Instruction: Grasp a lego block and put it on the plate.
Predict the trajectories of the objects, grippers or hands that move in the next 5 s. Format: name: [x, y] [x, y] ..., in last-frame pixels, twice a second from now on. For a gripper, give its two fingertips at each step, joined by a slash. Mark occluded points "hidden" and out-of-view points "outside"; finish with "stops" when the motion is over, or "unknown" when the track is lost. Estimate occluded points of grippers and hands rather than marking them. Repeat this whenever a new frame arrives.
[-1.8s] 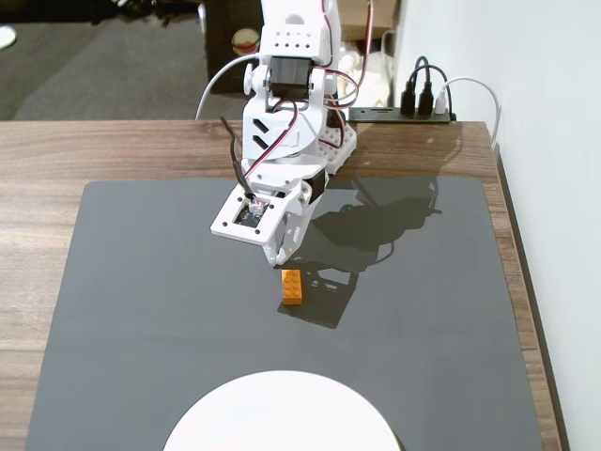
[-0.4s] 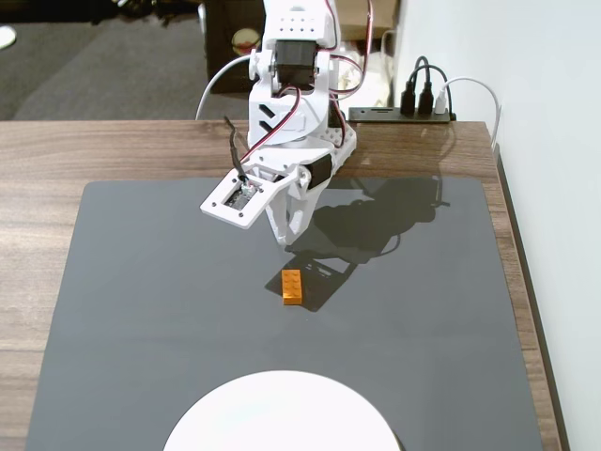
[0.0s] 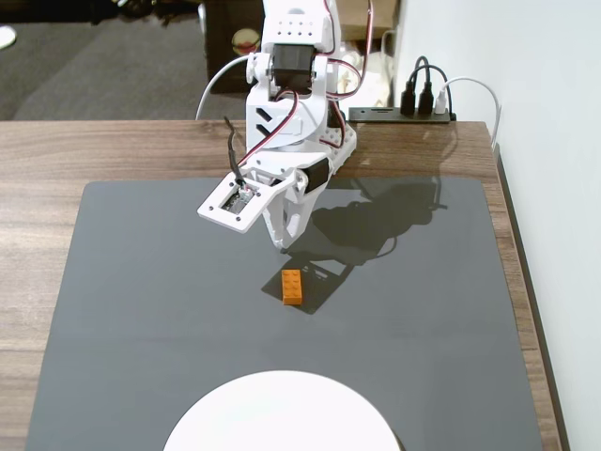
gripper: [282, 247]/[282, 247] [278, 259]/[278, 259] [289, 272]/[289, 272] [294, 274]/[295, 274] [292, 255]/[293, 255] [279, 249]/[280, 249] [280, 257]/[316, 260] [276, 258]/[335, 262] [273, 270]/[332, 273] [273, 284]/[332, 287] [276, 291]/[334, 294]

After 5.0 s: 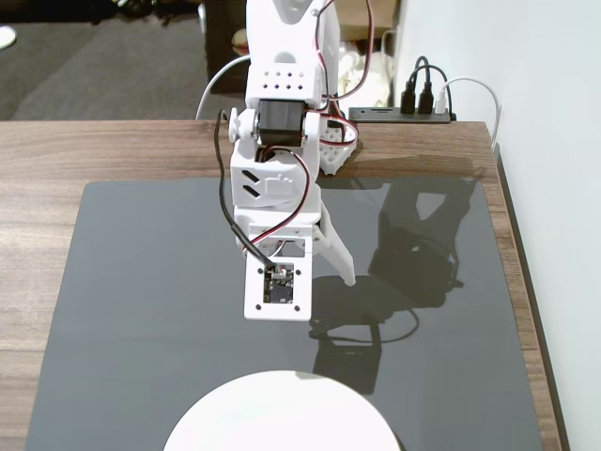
orange lego block: hidden hidden hidden [293, 294] [292, 294] [291, 294] [294, 290] [292, 272] [270, 278] [263, 333] [275, 389]
gripper: [276, 291]/[334, 294] [285, 290]/[343, 290] [277, 294]/[334, 294] [276, 297]/[327, 296] [276, 297]/[296, 297] [279, 298]/[290, 298] [284, 294]/[296, 294] [288, 268]/[301, 268] [268, 276]/[282, 277] [245, 333]/[260, 334] [273, 397]/[287, 398]

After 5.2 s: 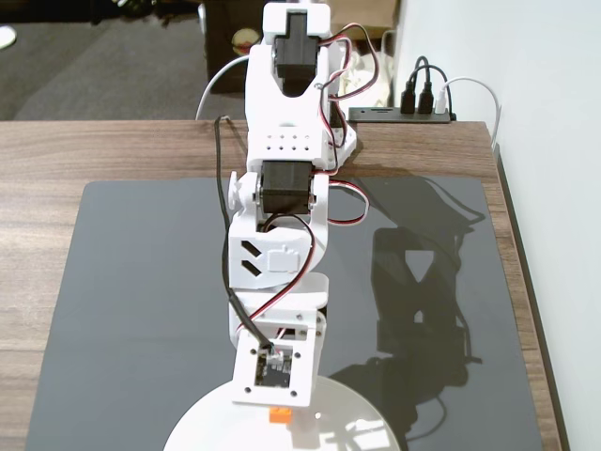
orange lego block: [281, 407] [286, 428] [292, 443] stops
gripper: [275, 407]/[289, 408] [278, 414]/[293, 415] [271, 414]/[320, 419] [269, 391]/[320, 397] [270, 328]/[318, 335] [288, 297]/[332, 304] [279, 273]/[282, 273] [330, 260]/[330, 260] [321, 266]/[321, 266] [314, 270]/[314, 270] [306, 269]/[307, 269]

